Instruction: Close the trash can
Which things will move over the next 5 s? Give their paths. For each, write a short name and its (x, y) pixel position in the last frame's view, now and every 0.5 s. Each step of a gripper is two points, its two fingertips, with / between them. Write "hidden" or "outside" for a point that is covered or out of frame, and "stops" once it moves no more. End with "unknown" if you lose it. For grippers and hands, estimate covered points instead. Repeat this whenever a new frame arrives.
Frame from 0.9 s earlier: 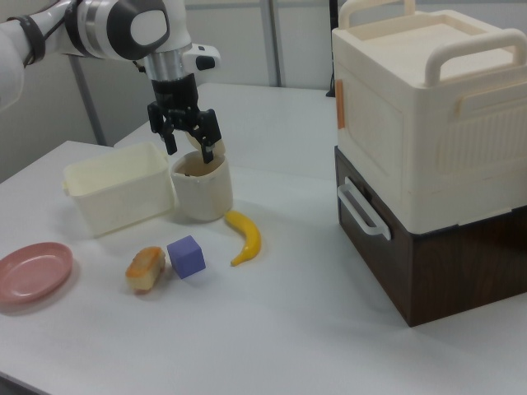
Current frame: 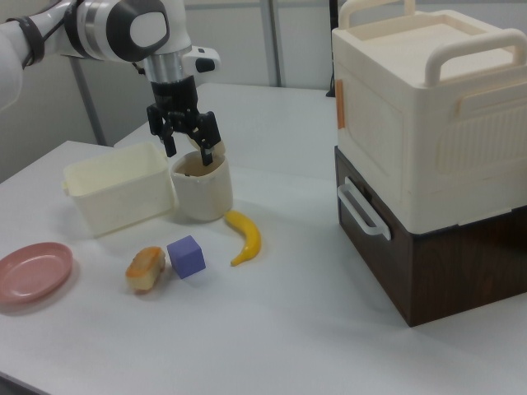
white trash can lid: (204, 138) (204, 138) (204, 138) (204, 138) (204, 138) (204, 138) (203, 141) (200, 145) (198, 149) (198, 154) (199, 160)
gripper: (211, 164)/(178, 156) (213, 164)/(180, 157) (218, 164)/(193, 159) (225, 139)/(224, 139) (235, 111)/(234, 111) (226, 104)/(226, 104) (205, 108)/(205, 108) (202, 114)/(202, 114) (194, 137)/(194, 137) (191, 155)/(191, 155) (192, 168)/(192, 168)

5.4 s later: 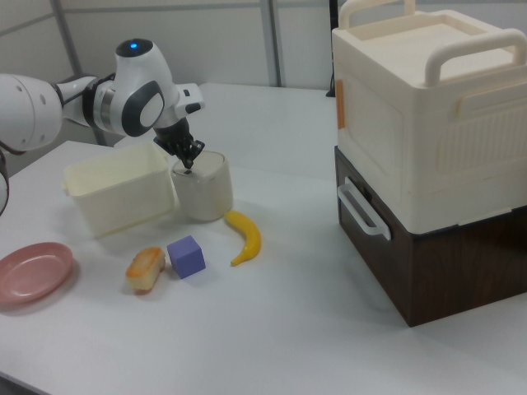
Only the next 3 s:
gripper: (194, 166)/(193, 166) (182, 163)/(176, 162) (200, 170)/(164, 164) (202, 168)/(166, 163) (206, 167)/(170, 161) (208, 165)/(172, 159) (202, 173)/(166, 166)

